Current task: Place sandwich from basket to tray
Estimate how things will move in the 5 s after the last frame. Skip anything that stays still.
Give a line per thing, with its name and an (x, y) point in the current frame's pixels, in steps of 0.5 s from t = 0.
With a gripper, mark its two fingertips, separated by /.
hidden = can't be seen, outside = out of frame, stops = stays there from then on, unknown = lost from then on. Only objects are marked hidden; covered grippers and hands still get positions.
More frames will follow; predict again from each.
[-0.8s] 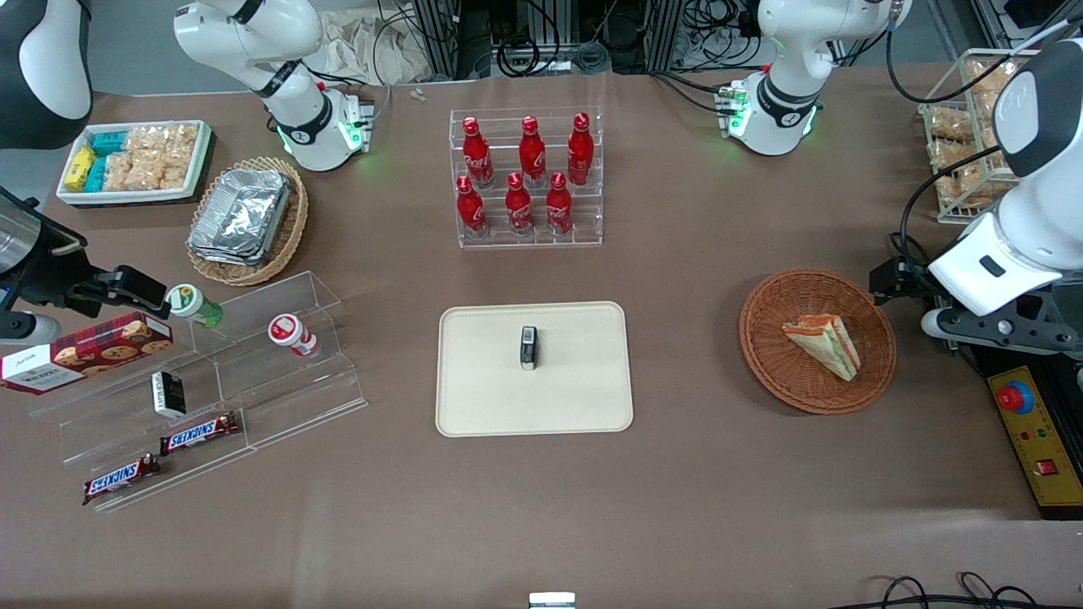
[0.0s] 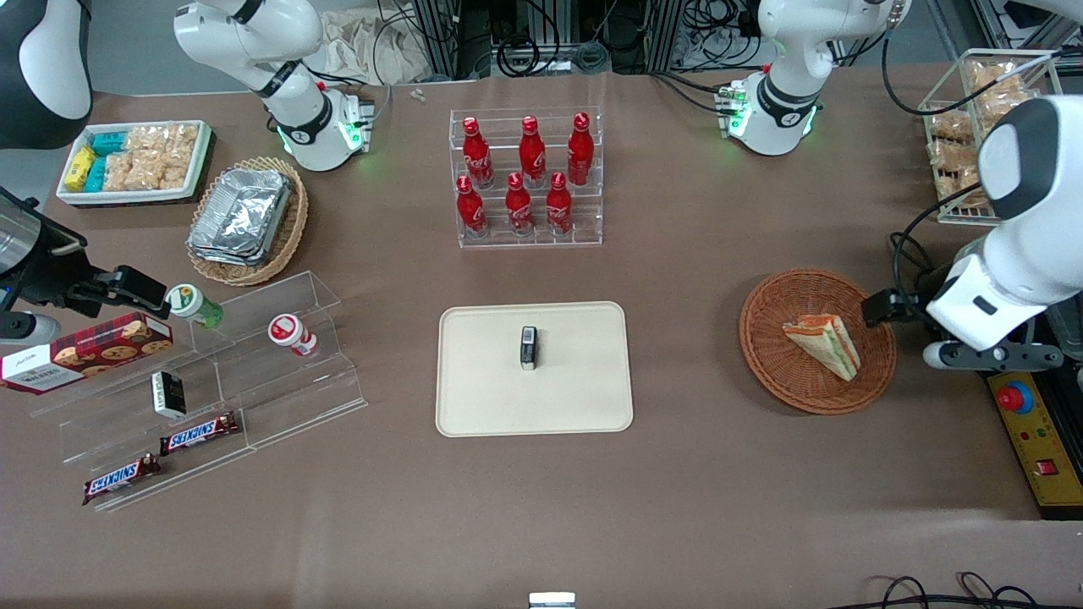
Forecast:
wrapped triangular sandwich: (826, 343) (826, 343) (826, 343) (827, 346) (829, 348) (831, 350) (896, 335) (905, 339) (844, 347) (709, 366) (631, 376)
gripper: (868, 321)/(931, 323) (837, 340)/(879, 317) (820, 345)/(851, 316) (814, 351)/(840, 319) (813, 352)/(827, 330) (823, 349)/(828, 341) (891, 329)/(898, 323) (898, 329)/(906, 324) (850, 333)/(860, 329) (704, 351)/(713, 349) (617, 359)/(625, 357)

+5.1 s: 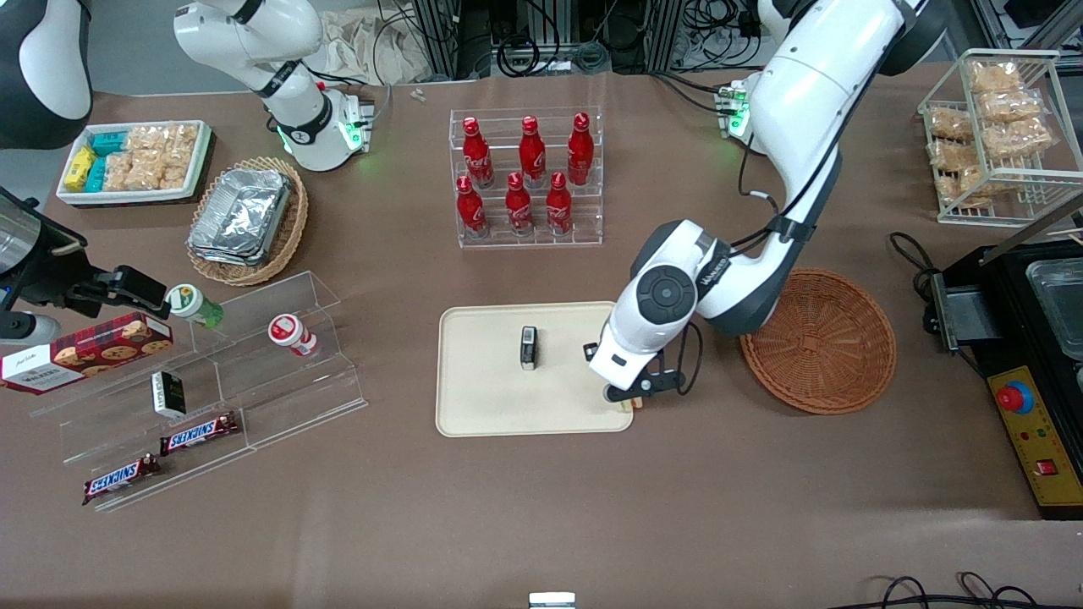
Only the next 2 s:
wrapped triangular sandwich: (621, 377) (602, 374) stops
gripper: (611, 358)/(619, 357) (593, 357)/(602, 355) (578, 360)/(616, 352) (637, 369)/(687, 356) (746, 351)/(804, 344)

